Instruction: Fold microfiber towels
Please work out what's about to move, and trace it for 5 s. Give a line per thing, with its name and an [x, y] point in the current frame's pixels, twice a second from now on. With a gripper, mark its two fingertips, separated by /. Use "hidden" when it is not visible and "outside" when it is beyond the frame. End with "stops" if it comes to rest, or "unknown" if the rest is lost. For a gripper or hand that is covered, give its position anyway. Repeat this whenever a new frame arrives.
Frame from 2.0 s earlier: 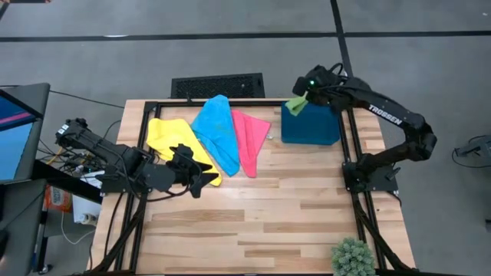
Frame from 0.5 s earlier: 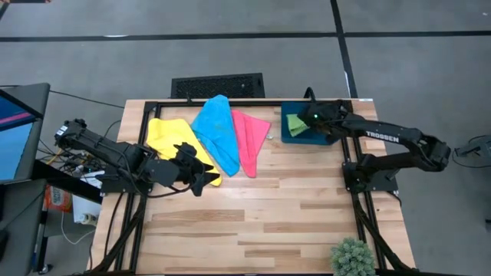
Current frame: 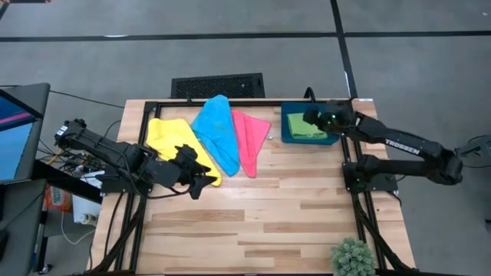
yellow microfiber towel: [181, 147] [181, 147] [181, 147] [182, 148] [183, 151] [194, 163] [210, 183] [211, 196] [206, 205] stops
robot's left gripper: [211, 169]/[217, 178] [202, 166]/[208, 175] [212, 173]/[215, 183] [213, 178]/[216, 189] [215, 184]/[216, 188] [230, 188]/[230, 188] [241, 189]/[241, 189] [205, 223]/[205, 223] [190, 241]/[190, 241] stops
robot's right gripper: [302, 116]/[311, 120] [278, 141]/[286, 137] [272, 144]/[280, 139] [271, 142]/[279, 138] [270, 143]/[278, 139] [271, 160]/[278, 154] [270, 182]/[274, 172] [251, 186]/[254, 175] [218, 199]/[217, 185] [217, 205]/[213, 193] [212, 207]/[209, 194]

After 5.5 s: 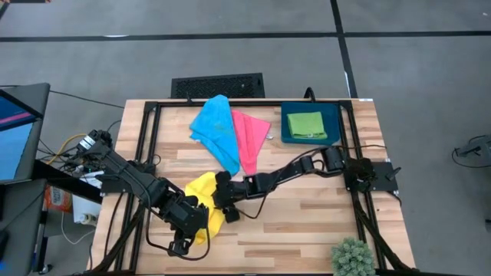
yellow microfiber towel: [204, 206] [205, 206] [206, 206] [214, 188] [223, 165] [233, 138] [234, 165] [233, 190] [232, 188] stops
robot's left gripper: [193, 238]/[193, 238] [193, 238]/[193, 238] [193, 238]/[193, 238] [190, 221]/[190, 221] [193, 159]/[193, 159] [184, 138]/[184, 138] [189, 186]/[189, 186] [191, 218]/[191, 218] [185, 202]/[185, 202] [187, 193]/[187, 193] [188, 189]/[189, 191]
robot's right gripper: [215, 208]/[212, 195] [215, 206]/[213, 200] [217, 199]/[217, 199] [229, 156]/[229, 156] [257, 108]/[257, 108] [286, 106]/[286, 106] [289, 170]/[289, 170] [283, 198]/[283, 198] [275, 166]/[275, 166] [271, 161]/[271, 161] [270, 160]/[270, 160]

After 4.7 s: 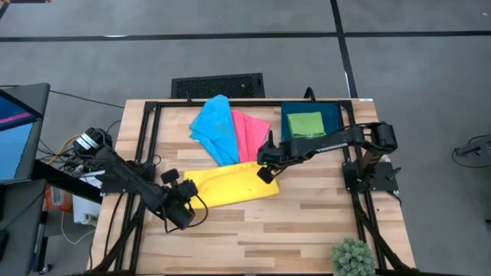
yellow microfiber towel: [231, 185] [231, 185] [231, 185] [231, 185] [231, 185] [229, 185] [226, 186] [222, 187] [217, 187] stops
robot's left gripper: [188, 190]/[188, 190] [187, 188]/[189, 192] [188, 175]/[194, 181] [198, 189]/[199, 190] [197, 199]/[198, 200] [197, 203]/[197, 204] [196, 207]/[197, 208] [197, 207]/[197, 208] [198, 207]/[198, 208] [199, 207]/[199, 208] [206, 204]/[207, 205]
robot's right gripper: [271, 162]/[271, 162] [270, 161]/[270, 160] [268, 156]/[271, 152] [272, 179]/[275, 175] [273, 189]/[277, 185] [274, 190]/[275, 190] [263, 188]/[264, 188] [245, 193]/[246, 193] [227, 194]/[227, 194] [222, 202]/[223, 199] [231, 177]/[235, 170]

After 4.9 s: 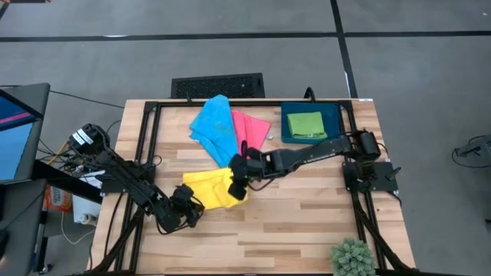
robot's left gripper: [204, 207]/[205, 208] [211, 192]/[212, 192] [215, 187]/[215, 187] [215, 187]/[215, 187] [211, 184]/[214, 186] [212, 186]/[217, 188] [214, 187]/[215, 188] [220, 182]/[221, 182] [219, 172]/[219, 172] [218, 171]/[218, 171] [217, 176]/[217, 176]
robot's right gripper: [232, 177]/[235, 171] [231, 182]/[234, 176] [231, 182]/[234, 175] [231, 182]/[234, 175] [231, 183]/[234, 177] [232, 184]/[235, 177] [232, 183]/[235, 177] [232, 183]/[235, 177] [233, 184]/[236, 177] [224, 191]/[224, 181] [228, 191]/[227, 182]

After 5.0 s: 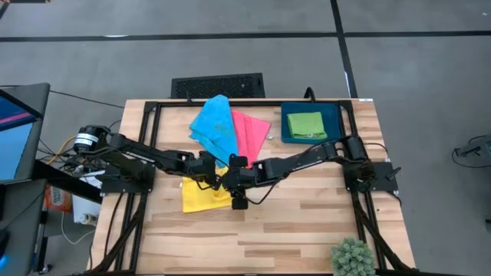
robot's left gripper: [217, 176]/[217, 176] [219, 175]/[219, 175] [214, 171]/[219, 176] [212, 179]/[218, 184] [215, 185]/[221, 190] [219, 184]/[221, 186] [218, 184]/[221, 186] [220, 189]/[223, 192] [224, 189]/[224, 189] [218, 196]/[218, 196] [217, 204]/[217, 204]
robot's right gripper: [228, 191]/[227, 182] [235, 200]/[235, 191] [238, 205]/[239, 196] [242, 207]/[243, 198] [244, 210]/[245, 201] [246, 209]/[246, 200] [246, 209]/[247, 200] [246, 209]/[247, 200] [247, 209]/[248, 200] [246, 208]/[247, 200] [233, 207]/[234, 199]

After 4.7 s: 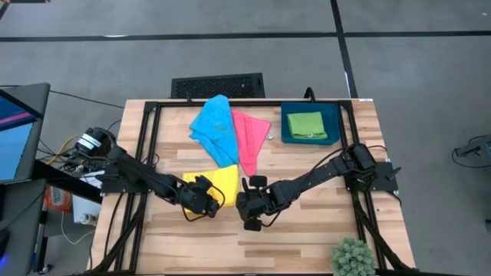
robot's left gripper: [217, 201]/[217, 201] [217, 204]/[217, 204] [217, 203]/[217, 203] [217, 203]/[217, 203] [216, 206]/[216, 206] [214, 204]/[217, 207] [209, 206]/[213, 210] [210, 181]/[214, 185] [213, 187]/[214, 187] stops
robot's right gripper: [245, 207]/[246, 199] [234, 207]/[235, 199] [236, 202]/[236, 196] [243, 201]/[243, 200] [242, 205]/[242, 202] [235, 206]/[235, 203] [240, 206]/[240, 202] [239, 205]/[239, 202] [239, 205]/[240, 201] [225, 207]/[226, 203] [219, 207]/[219, 204]

